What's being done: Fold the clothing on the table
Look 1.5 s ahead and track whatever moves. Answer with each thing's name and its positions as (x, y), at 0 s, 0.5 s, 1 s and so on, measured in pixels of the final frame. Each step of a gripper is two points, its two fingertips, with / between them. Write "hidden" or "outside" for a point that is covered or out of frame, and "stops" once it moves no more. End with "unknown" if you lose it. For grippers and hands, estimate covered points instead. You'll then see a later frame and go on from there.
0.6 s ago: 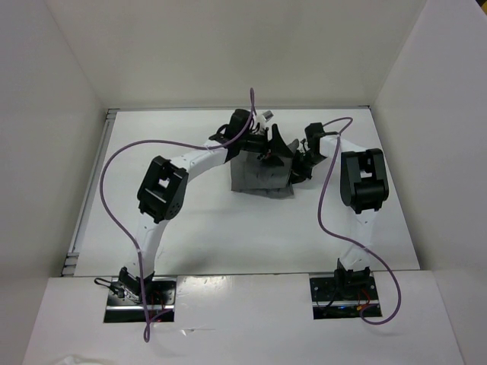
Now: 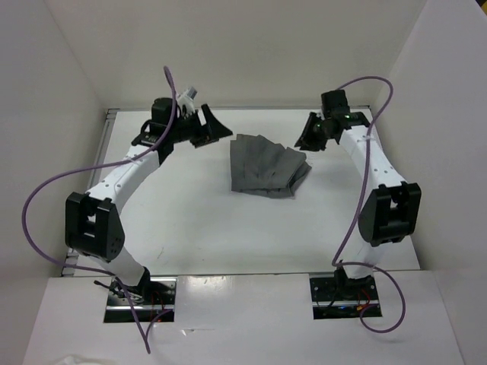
robot's left gripper: (219, 139)/(232, 133) (209, 174)/(223, 169) (204, 174)/(219, 169) (202, 180)/(217, 174)
robot's right gripper: (296, 146)/(300, 148) (283, 182)/(285, 183) (290, 176)/(297, 181) (295, 187)/(303, 196)

